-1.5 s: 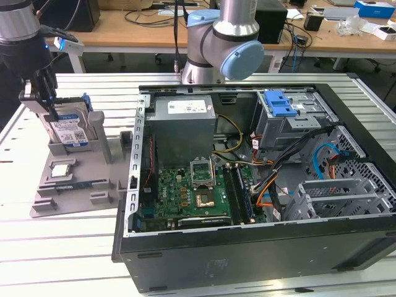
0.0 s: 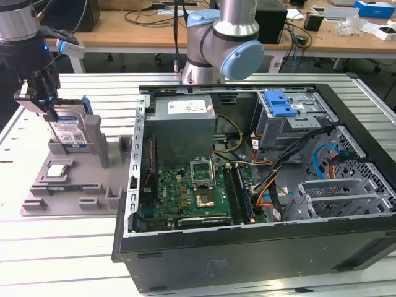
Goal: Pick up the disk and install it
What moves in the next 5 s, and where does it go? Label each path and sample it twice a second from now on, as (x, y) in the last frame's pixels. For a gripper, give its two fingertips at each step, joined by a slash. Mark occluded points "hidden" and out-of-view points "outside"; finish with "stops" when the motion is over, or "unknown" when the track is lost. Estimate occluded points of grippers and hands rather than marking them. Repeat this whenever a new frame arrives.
hard disk in blue caddy: (68, 127) (68, 127) (68, 127) (68, 127) (68, 127) (67, 123) (64, 117) (62, 111) (61, 108) (59, 104) (58, 100)
black robot gripper: (51, 120)/(55, 113) (51, 120)/(55, 113) (51, 120)/(55, 113) (51, 120)/(55, 113) (51, 120)/(55, 113) (49, 115)/(53, 109) (46, 109)/(50, 103) (43, 103)/(47, 96) (41, 99)/(45, 92) (39, 95)/(43, 88) (37, 91)/(41, 84)

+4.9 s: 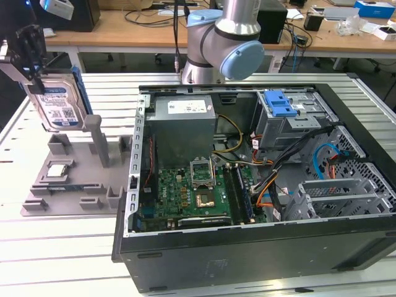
hard disk in blue caddy: (58, 101) (56, 96) (53, 91) (51, 85) (48, 77) (46, 72) (43, 67) (40, 60) (36, 51) (32, 42) (29, 35)
black robot gripper: (38, 92)/(41, 85) (35, 87)/(39, 80) (32, 81)/(36, 74) (29, 75)/(33, 68) (25, 66)/(29, 59) (22, 61)/(26, 55) (18, 55)/(23, 48) (15, 48)/(19, 41) (10, 37)/(14, 30) (5, 26)/(9, 19) (1, 17)/(5, 11)

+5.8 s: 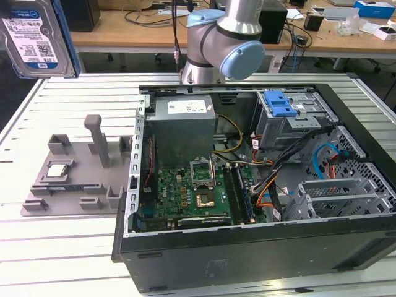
hard disk in blue caddy: (32, 35) (39, 35) (48, 35) (61, 36) (74, 36) (85, 36) (97, 36) (108, 36) (120, 36) (132, 36) (143, 36)
black robot gripper: (3, 17)/(7, 11) (11, 17)/(16, 11) (22, 17)/(26, 11) (36, 17)/(40, 11) (50, 17)/(53, 11) (63, 17)/(66, 11) (75, 18)/(78, 11) (87, 18)/(90, 12) (100, 18)/(102, 12) (113, 18)/(115, 12) (125, 18)/(127, 12)

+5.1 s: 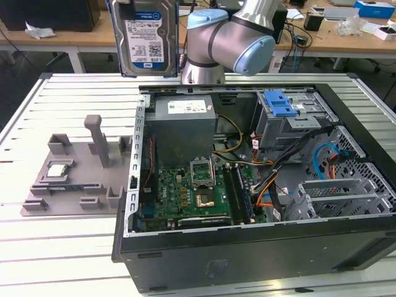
hard disk in blue caddy: (145, 36) (160, 36) (175, 37) (188, 37) (200, 37) (205, 43) (208, 50) (210, 58) (212, 67) (214, 77) (217, 87)
black robot gripper: (127, 18)/(129, 12) (144, 18)/(146, 12) (160, 19)/(161, 12) (174, 19)/(174, 13) (188, 19)/(188, 13) (192, 25)/(192, 18) (194, 32)/(194, 25) (196, 40)/(196, 32) (197, 50)/(197, 42) (198, 61)/(198, 52) (200, 71)/(200, 62)

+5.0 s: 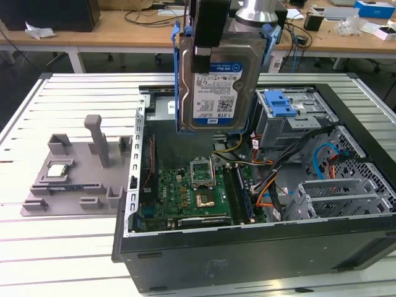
hard disk in blue caddy: (217, 87) (219, 100) (222, 112) (225, 116) (237, 118) (255, 119) (272, 119) (288, 119) (301, 128) (314, 136) (331, 139)
black robot gripper: (200, 71)/(200, 62) (202, 85)/(202, 75) (204, 99)/(204, 89) (207, 104)/(206, 94) (220, 106)/(219, 96) (239, 106)/(238, 96) (259, 106)/(256, 96) (278, 106)/(275, 96) (292, 117)/(288, 106) (306, 126)/(302, 115) (326, 129)/(321, 118)

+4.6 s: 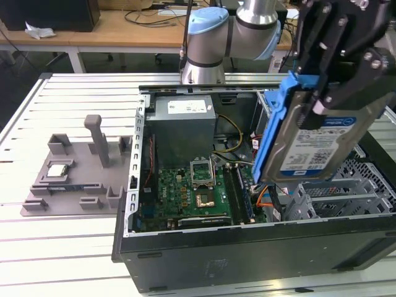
hard disk in blue caddy: (317, 138) (335, 140) (354, 143) (368, 147) (373, 146) (373, 146) (373, 146) (372, 147) (371, 149) (369, 152) (368, 154)
black robot gripper: (309, 127)/(304, 116) (330, 129)/(325, 118) (354, 133)/(347, 122) (371, 137)/(364, 126) (377, 137)/(370, 126) (377, 137)/(370, 126) (377, 137)/(370, 126) (376, 139)/(369, 127) (375, 141)/(368, 130) (373, 143)/(366, 132) (372, 145)/(365, 134)

